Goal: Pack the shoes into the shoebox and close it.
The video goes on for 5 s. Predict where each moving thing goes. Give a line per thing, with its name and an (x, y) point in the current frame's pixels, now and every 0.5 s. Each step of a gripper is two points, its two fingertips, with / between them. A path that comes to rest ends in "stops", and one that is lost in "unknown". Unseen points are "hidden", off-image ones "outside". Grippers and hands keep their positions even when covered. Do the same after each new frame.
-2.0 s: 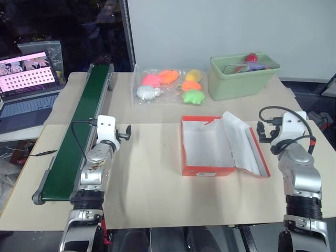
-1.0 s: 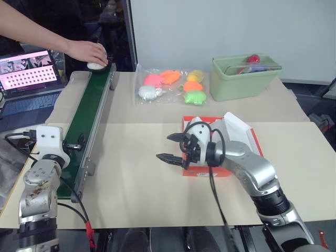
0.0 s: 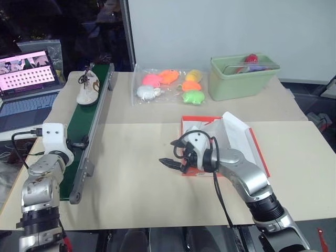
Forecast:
white shoe with brown laces: (89, 88) (81, 105) (75, 121) (70, 120) (62, 101) (149, 96) (155, 99) (157, 97) (159, 95) (161, 94) (188, 102)
left gripper: (55, 134)/(87, 135) (52, 128)/(84, 130) (57, 132)/(85, 135) (57, 127)/(82, 130) (51, 112)/(76, 113) (135, 105)/(158, 111) (141, 106)/(163, 114) (143, 105)/(166, 114) (144, 105)/(167, 114) (146, 105)/(168, 114) (160, 116)/(176, 131)
right gripper: (159, 160)/(170, 143) (160, 160)/(172, 143) (161, 157)/(174, 141) (161, 153)/(175, 138) (162, 149)/(176, 135) (155, 100)/(162, 104) (158, 104)/(163, 107) (161, 102)/(166, 104) (164, 100)/(170, 101) (167, 97)/(173, 98) (192, 104)/(196, 104)

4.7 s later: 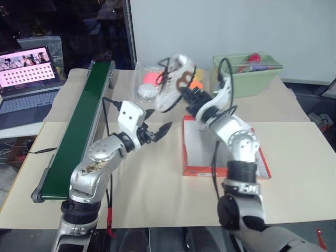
white shoe with brown laces: (176, 83) (196, 114) (215, 145) (215, 150) (212, 151) stops
white shoe with brown laces: hidden hidden hidden hidden hidden hidden hidden hidden (96, 70) (90, 85) (83, 100)
left gripper: (155, 110)/(173, 122) (164, 120)/(178, 136) (173, 130)/(184, 151) (160, 119)/(174, 137) (142, 105)/(160, 119) (99, 95)/(126, 99) (83, 109)/(111, 111) (67, 123)/(97, 124) (56, 130)/(88, 131) (50, 134)/(82, 134) (44, 138)/(76, 138)
right gripper: (180, 88)/(185, 89) (200, 115)/(204, 114) (221, 142)/(224, 140) (218, 132)/(221, 129) (214, 116)/(218, 113) (204, 100)/(208, 96) (183, 119)/(190, 110) (162, 139)/(171, 125) (150, 151)/(161, 134) (151, 147)/(163, 132) (152, 144)/(165, 129)

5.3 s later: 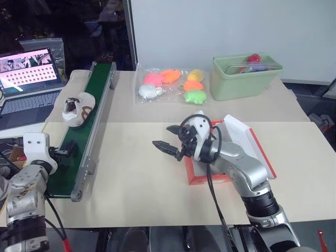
white shoe with brown laces: (79, 109) (97, 114) (124, 112) (150, 111) (153, 109) (157, 108) (157, 106) (162, 102) (189, 97) (213, 130) (211, 150)
left gripper: (40, 140)/(73, 140) (69, 131)/(99, 134) (104, 122)/(129, 128) (139, 112)/(159, 121) (140, 113)/(159, 123) (141, 114)/(160, 124) (141, 112)/(161, 123) (141, 112)/(162, 125) (144, 122)/(161, 136) (148, 128)/(165, 142) (148, 133)/(166, 146)
right gripper: (152, 142)/(166, 128) (154, 129)/(165, 123) (155, 114)/(164, 117) (157, 99)/(162, 111) (152, 104)/(158, 115) (144, 112)/(150, 118) (149, 111)/(152, 115) (155, 107)/(159, 110) (179, 101)/(183, 103) (207, 135)/(210, 134) (205, 156)/(207, 154)

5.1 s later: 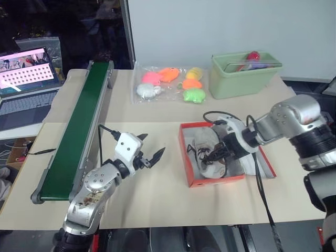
white shoe with brown laces: (211, 153) (211, 154) (210, 152) (208, 147) (209, 148) (209, 148) (210, 147) (211, 147) (211, 144) (211, 141) hidden
white shoe with brown laces: (209, 153) (203, 154) (197, 154) (196, 149) (197, 149) (197, 150) (197, 149) (200, 151) (201, 148) (199, 146) hidden
red shoebox with hinged lid: (224, 152) (222, 152) (220, 150) (220, 147) (222, 148) (223, 148) (221, 148) (218, 148) (220, 138) (218, 133) (207, 144)
left gripper: (148, 134)/(166, 147) (150, 133)/(167, 146) (152, 131)/(169, 144) (154, 128)/(171, 141) (157, 127)/(173, 141) (162, 134)/(176, 151) (163, 138)/(175, 157) (163, 139)/(175, 157) (162, 137)/(174, 156) (161, 135)/(173, 154) (159, 134)/(172, 152)
right gripper: (203, 160)/(205, 157) (195, 164)/(197, 161) (188, 165)/(190, 162) (187, 153)/(189, 151) (199, 142)/(202, 140) (226, 141)/(229, 138) (230, 202)/(233, 199) (233, 175)/(236, 173) (244, 150)/(248, 149) (228, 150)/(231, 148) (193, 163)/(196, 161)

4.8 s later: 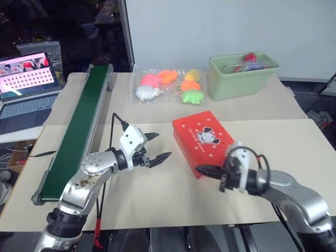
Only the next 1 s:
right gripper: (194, 169)/(197, 166) (191, 156)/(193, 154) (187, 143)/(190, 141)

